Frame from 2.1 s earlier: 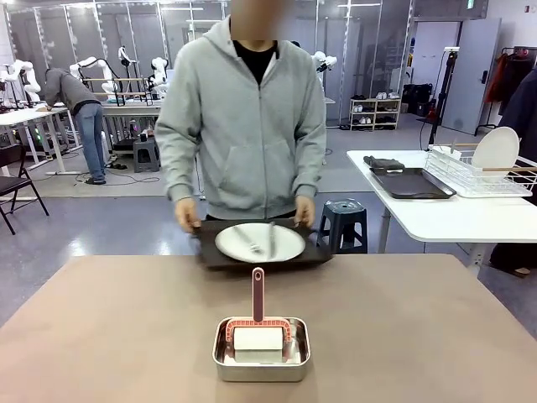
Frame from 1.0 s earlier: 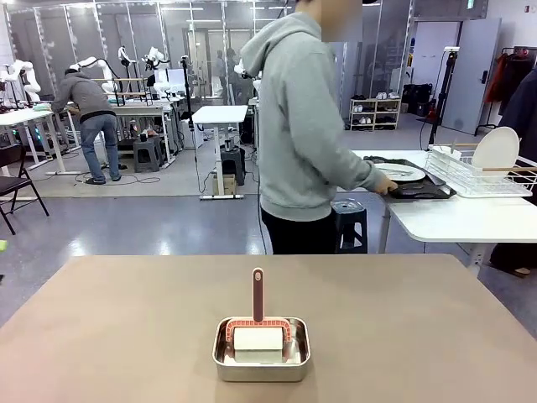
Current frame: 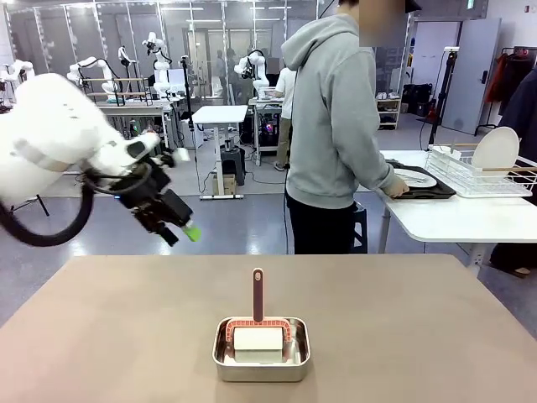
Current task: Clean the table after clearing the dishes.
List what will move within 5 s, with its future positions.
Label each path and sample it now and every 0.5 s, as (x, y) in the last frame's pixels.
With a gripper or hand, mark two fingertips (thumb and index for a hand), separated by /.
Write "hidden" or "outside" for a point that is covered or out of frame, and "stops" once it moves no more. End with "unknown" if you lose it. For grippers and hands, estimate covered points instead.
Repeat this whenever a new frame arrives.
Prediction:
pink lint roller: (258, 322) (258, 322) (258, 322) (258, 322) (258, 322) (258, 322) (258, 322) (258, 323) (258, 323) (258, 322) (250, 281)
metal fork: (403, 181) (404, 182) (404, 182) (404, 182) (405, 170) (408, 151) (408, 144) (407, 132) (406, 120) (396, 130) (405, 127)
dark grey cloth: (383, 163) (383, 163) (383, 163) hidden hidden (402, 137) (404, 142) (400, 133) (395, 124) (392, 139) (394, 137)
hand on the left: (409, 188)/(401, 195) (385, 202)/(379, 209) (376, 206)/(369, 212) (400, 189)/(396, 195) (415, 167)/(413, 173) (410, 146)/(411, 153) (404, 139)/(404, 146) (403, 131)/(402, 138) (402, 123)/(401, 130) (389, 128)/(388, 136) (399, 123)/(398, 131)
hand on the right: outside outside (374, 157)/(382, 154) outside outside (397, 130)/(404, 127) (399, 132)/(408, 129) (394, 125)/(403, 123) (388, 118)/(399, 116) (388, 127)/(398, 128) (394, 124)/(404, 124)
robot's left gripper: (196, 239)/(176, 243) (241, 267)/(229, 256) (247, 285)/(243, 266) (247, 283)/(243, 265) (244, 294)/(245, 275) (253, 300)/(255, 281) (261, 309)/(264, 291) (260, 310)/(262, 297) (262, 305)/(262, 301) (262, 304)/(263, 301) (256, 248)/(253, 244)

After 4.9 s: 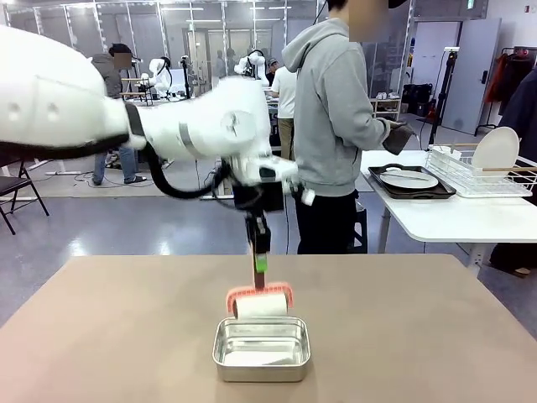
pink lint roller: (259, 289) (214, 249) (197, 232) (195, 234) (185, 251) (188, 276) (187, 296) (176, 301) (146, 301) (101, 302) (59, 304)
metal fork: (400, 128) (425, 124) (441, 135) (445, 148) stops
metal knife: (406, 176) (406, 176) (406, 176) (406, 176) (406, 176) (405, 167) (399, 145) (402, 139) (402, 131) (398, 137) (413, 120)
dark grey cloth: (398, 137) (382, 137) (373, 138) hidden (382, 149) (386, 147) (396, 144) (403, 145) (403, 134) (400, 143) (391, 140)
hand on the left: (392, 124)/(391, 132) (425, 119)/(427, 126) (444, 128)/(445, 136) (435, 149)/(432, 159) (403, 172)/(397, 179) (401, 163)/(396, 170) (391, 139)/(390, 147) (393, 139)/(391, 145) (399, 129)/(398, 137) (392, 133)/(391, 140) (406, 123)/(407, 129)
hand on the right: (394, 124)/(404, 124) outside outside outside outside outside (388, 134)/(398, 133) (394, 137)/(404, 139) (395, 126)/(406, 126) (392, 133)/(403, 135) outside
robot's left gripper: (262, 268)/(260, 264) (204, 207)/(197, 207) (194, 220)/(187, 221) (195, 216)/(188, 218) (177, 234)/(171, 238) (179, 263)/(174, 268) (176, 284)/(172, 289) (164, 290)/(161, 295) (138, 292)/(135, 298) (92, 293)/(88, 298) (45, 294)/(40, 299)

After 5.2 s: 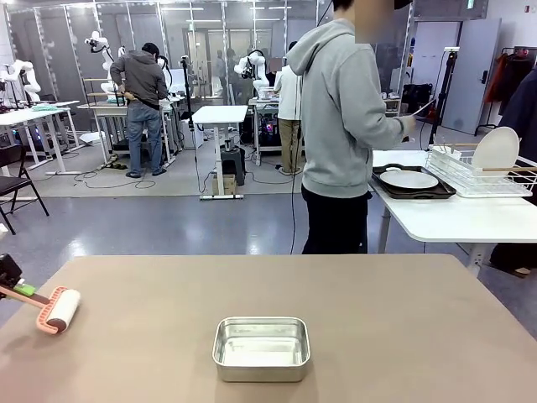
pink lint roller: (43, 305) (33, 285) (33, 270) (33, 267) (33, 268) (48, 267) (92, 265) (156, 267) (214, 271) (223, 278) (232, 294)
white plate: (409, 179) (409, 179) (409, 179) (409, 178) (409, 176) (407, 164) (407, 151) (412, 154) (411, 156) (409, 152) (428, 142)
metal knife: (420, 111) (449, 119) (456, 133) (455, 141) (452, 147) stops
dark grey cloth: (387, 138) (381, 147) (379, 149) (381, 148) (385, 145) (398, 143) (414, 146) (412, 142) (408, 145) (412, 142) (400, 142)
hand on the left: (413, 118)/(415, 123) (453, 113)/(453, 121) (461, 115)/(461, 123) (451, 126)/(451, 134) (426, 161)/(421, 168) (412, 159)/(407, 167) (408, 142)/(403, 153) (403, 149)/(399, 158) (404, 151)/(399, 160) (401, 149)/(396, 157) (415, 143)/(410, 152)
hand on the right: outside outside outside outside outside outside (402, 141)/(411, 140) (399, 140)/(408, 138) (396, 141)/(405, 140) (397, 139)/(405, 138) (390, 137)/(399, 136)
robot's left gripper: (30, 295)/(25, 300) (19, 277)/(13, 282) (27, 245)/(19, 249) (22, 253)/(14, 257) (23, 252)/(16, 256) (28, 253)/(20, 256) (78, 245)/(74, 243) (153, 251)/(153, 246) (218, 256)/(220, 250) (222, 255)/(223, 249) (235, 285)/(236, 278)

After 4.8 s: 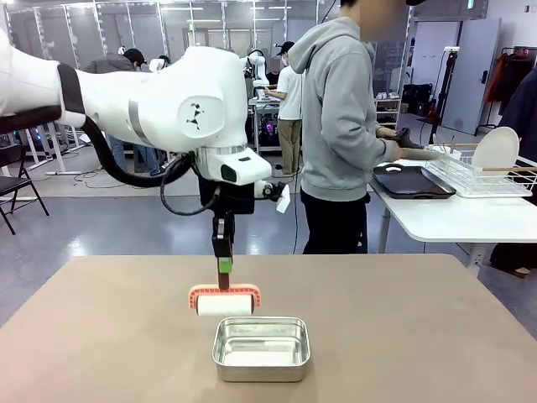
pink lint roller: (224, 285) (244, 306) (254, 322) stops
white plate: (411, 153) (453, 126) (481, 121) (484, 140) (483, 153) stops
dark grey cloth: (406, 140) (392, 146) (382, 150) hidden (373, 154) (376, 156) (381, 160) stops
hand on the left: (402, 149)/(397, 158) (435, 134)/(430, 142) (477, 118)/(473, 128) (497, 125)/(492, 138) (502, 138)/(496, 152) (446, 175)/(441, 186) (373, 209)/(368, 217) (365, 201)/(358, 208) (355, 207)/(347, 213) (357, 201)/(350, 207) (329, 203)/(322, 210)
hand on the right: (390, 137)/(399, 136) outside outside outside outside outside (371, 158)/(380, 154) (368, 162)/(377, 160) outside outside (347, 196)/(348, 202)
robot's left gripper: (226, 269)/(227, 263) (250, 294)/(251, 287) (257, 308)/(258, 302) (259, 310)/(260, 304) (261, 308)/(262, 302) (259, 308)/(262, 296) (257, 302)/(261, 282) (254, 290)/(258, 270) stops

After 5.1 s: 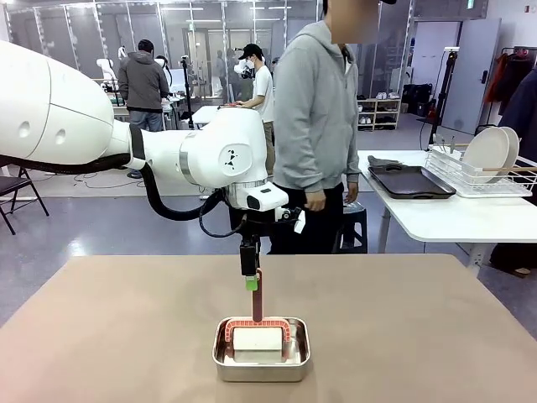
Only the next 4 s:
hand on the left: (323, 204)/(316, 211) outside (201, 218)/(197, 226) (226, 223)/(222, 231) (220, 229)/(216, 237) (214, 235)/(211, 243) (208, 241)/(205, 249) stops
hand on the right: (347, 196)/(348, 202) (305, 209)/(308, 217) (295, 217)/(299, 226) (296, 233)/(299, 242) (295, 236)/(298, 245) (295, 240)/(297, 248) (294, 243)/(296, 251) stops
robot's left gripper: (253, 290)/(257, 270) (253, 290)/(257, 269) (246, 267)/(249, 251) (154, 192)/(164, 204) (9, 196)/(31, 220) outside outside stops

